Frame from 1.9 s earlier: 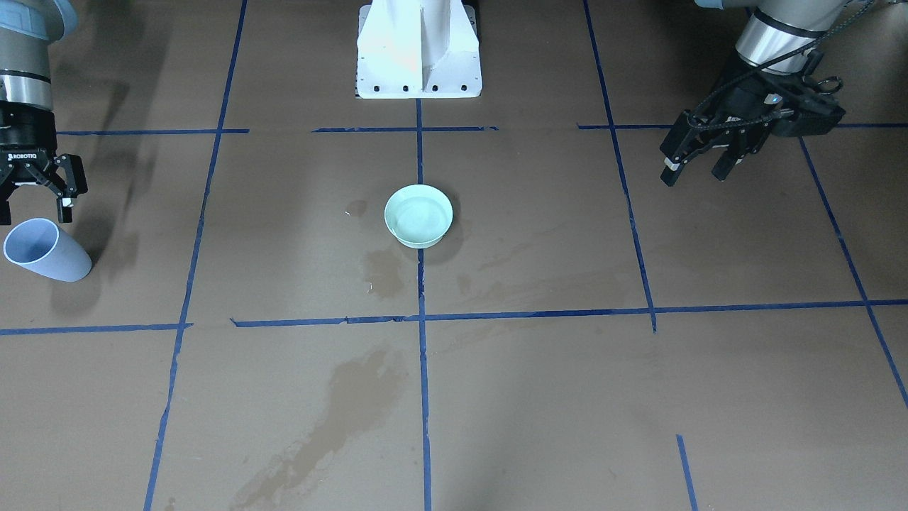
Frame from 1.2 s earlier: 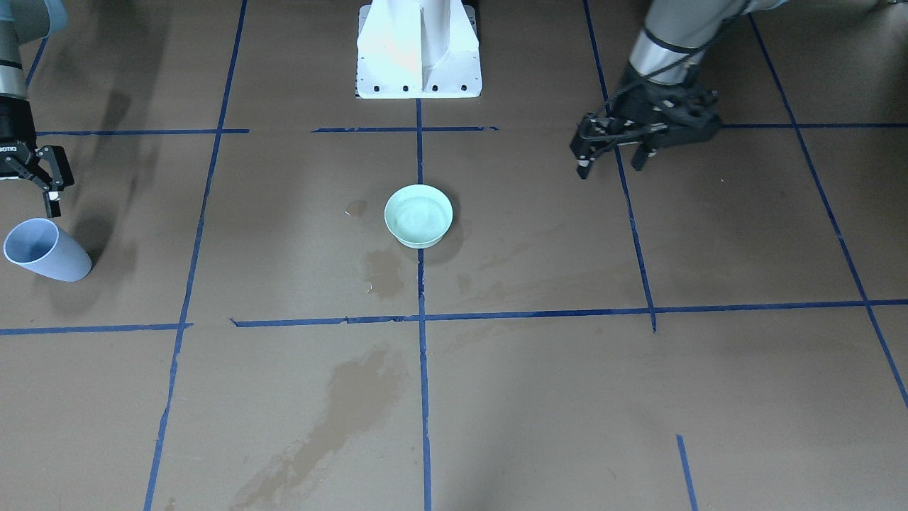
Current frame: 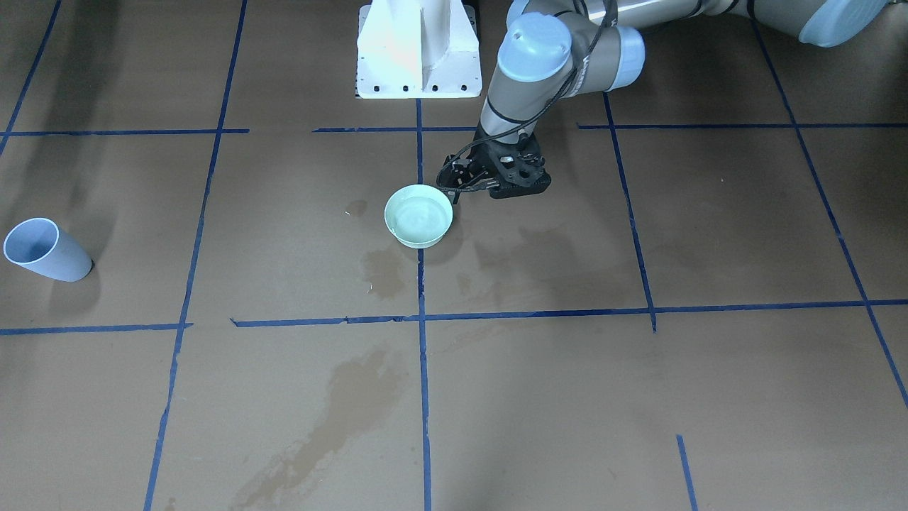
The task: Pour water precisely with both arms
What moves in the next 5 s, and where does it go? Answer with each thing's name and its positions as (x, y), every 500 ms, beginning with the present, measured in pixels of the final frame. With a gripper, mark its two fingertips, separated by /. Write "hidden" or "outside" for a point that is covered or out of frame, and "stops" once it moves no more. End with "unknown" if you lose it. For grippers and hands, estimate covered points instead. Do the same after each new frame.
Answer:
pale green bowl: (418, 216) (418, 216) (418, 216) (418, 216) (449, 218) (484, 221) (553, 220) (630, 217) (687, 214) (711, 209) (734, 205)
robot's left gripper: (502, 192)/(455, 198) (490, 200)/(445, 207) (470, 208)/(432, 215) (450, 212)/(442, 213) (453, 216)/(452, 216) (504, 219)/(502, 219) (585, 224)/(583, 224) (674, 221)/(673, 221) (735, 221)/(733, 221) (758, 221)/(757, 220) (764, 212)/(763, 212)

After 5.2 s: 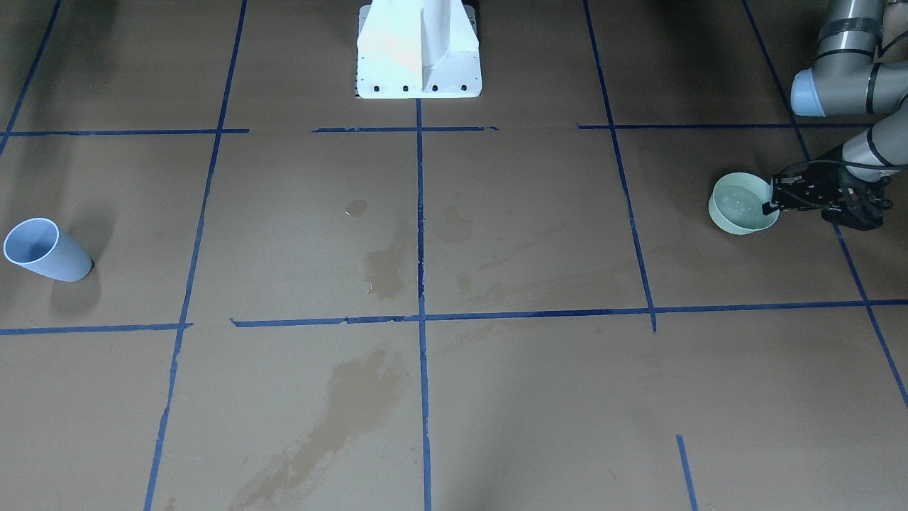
robot's left gripper: (766, 212)/(765, 211) (779, 214)/(767, 211) (863, 223)/(821, 215) outside/(903, 204) outside outside outside outside outside outside outside

